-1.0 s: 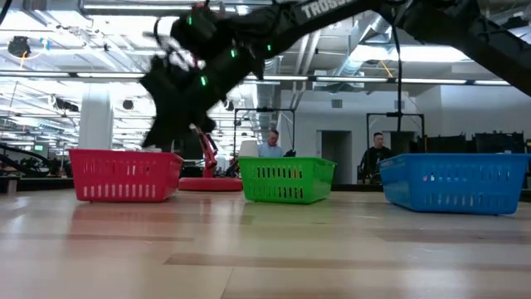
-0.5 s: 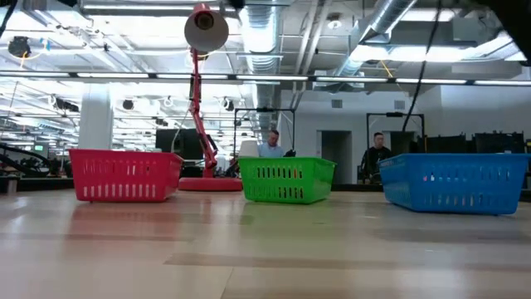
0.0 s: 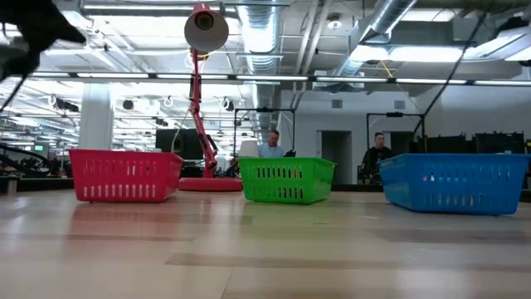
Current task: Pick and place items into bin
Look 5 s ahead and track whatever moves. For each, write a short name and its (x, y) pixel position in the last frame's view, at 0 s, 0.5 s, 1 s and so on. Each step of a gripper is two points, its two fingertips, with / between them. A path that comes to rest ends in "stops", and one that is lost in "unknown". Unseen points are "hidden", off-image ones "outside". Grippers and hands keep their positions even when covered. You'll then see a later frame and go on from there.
robot's left gripper: (85, 36)/(85, 36) outside (143, 5)/(143, 5) (138, 21)/(138, 21) (137, 29)/(137, 29) (137, 71)/(137, 71) (136, 79)/(136, 79) stops
robot's right gripper: outside outside (443, 9)/(443, 9) (466, 6)/(466, 6) (453, 44)/(453, 44) (447, 55)/(447, 55) stops

